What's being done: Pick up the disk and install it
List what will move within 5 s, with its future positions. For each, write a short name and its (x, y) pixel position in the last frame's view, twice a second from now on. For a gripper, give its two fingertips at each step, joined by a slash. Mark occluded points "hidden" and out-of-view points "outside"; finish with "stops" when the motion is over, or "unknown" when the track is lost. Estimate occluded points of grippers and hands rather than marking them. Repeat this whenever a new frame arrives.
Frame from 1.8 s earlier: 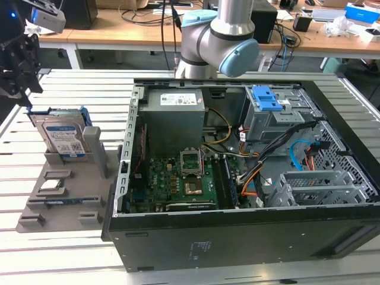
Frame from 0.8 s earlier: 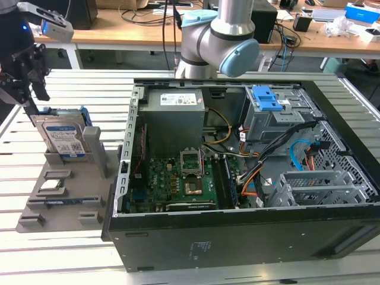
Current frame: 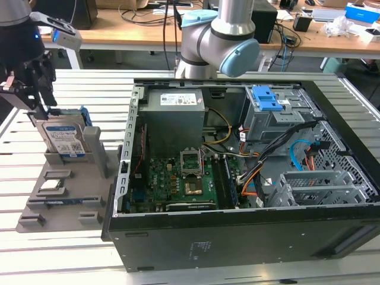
gripper: (51, 106)/(43, 118) (54, 109)/(47, 121) (57, 112)/(50, 125) (58, 115)/(51, 127) (59, 117)/(52, 129) (60, 117)/(53, 130) (64, 118)/(57, 130) (65, 118)/(59, 130) (66, 118)/(59, 130) (66, 119)/(59, 131) (61, 119)/(55, 131)

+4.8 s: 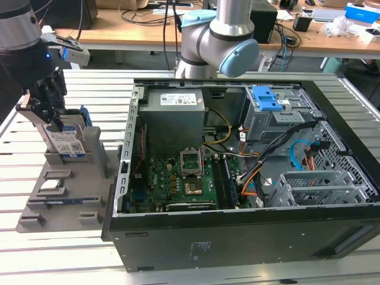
gripper: (64, 119)/(58, 131) (61, 119)/(54, 131) (57, 119)/(50, 132) (57, 119)/(50, 132) (56, 121)/(51, 131) stops

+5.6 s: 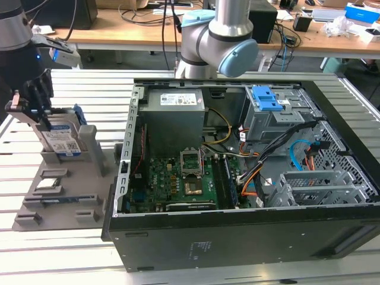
hard disk in blue caddy: (59, 132) (56, 132) (54, 132) (54, 132) (54, 131) (53, 130) (51, 125) (49, 119) (46, 113) (44, 108) (42, 103)
gripper: (49, 121)/(45, 130) (45, 121)/(41, 130) (45, 121)/(41, 130) (45, 121)/(41, 130) (45, 121)/(41, 130) (44, 119)/(40, 128) (41, 113)/(36, 121) (37, 105)/(32, 114) (34, 99)/(28, 107) (31, 92)/(25, 101) (27, 86)/(21, 95)

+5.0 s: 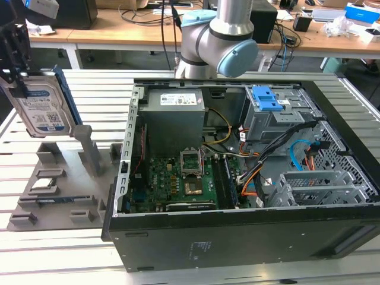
hard disk in blue caddy: (42, 103) (39, 96) (36, 88) (34, 80) (31, 73) (29, 65) (26, 58) (23, 51) (21, 45) (18, 38) (15, 31)
gripper: (27, 86)/(21, 95) (23, 78)/(17, 87) (19, 70)/(12, 78) (16, 63)/(8, 71) (11, 54)/(3, 62) (7, 45)/outside (3, 36)/outside outside outside outside outside

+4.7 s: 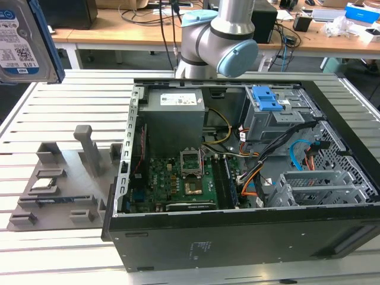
hard disk in blue caddy: (17, 35) (14, 28) (11, 20) (8, 14) (5, 7) (1, 1) (1, 0) (2, 1) (3, 2) (4, 2) (7, 12)

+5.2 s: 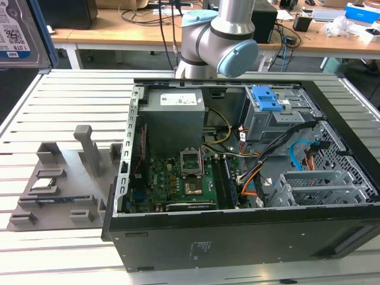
hard disk in blue caddy: (9, 16) (10, 17) (13, 18) (21, 18) (35, 18) (47, 18) (58, 19) (68, 19) (81, 19) (102, 19) (128, 19)
gripper: outside outside outside outside outside outside outside outside outside outside outside/(119, 1)

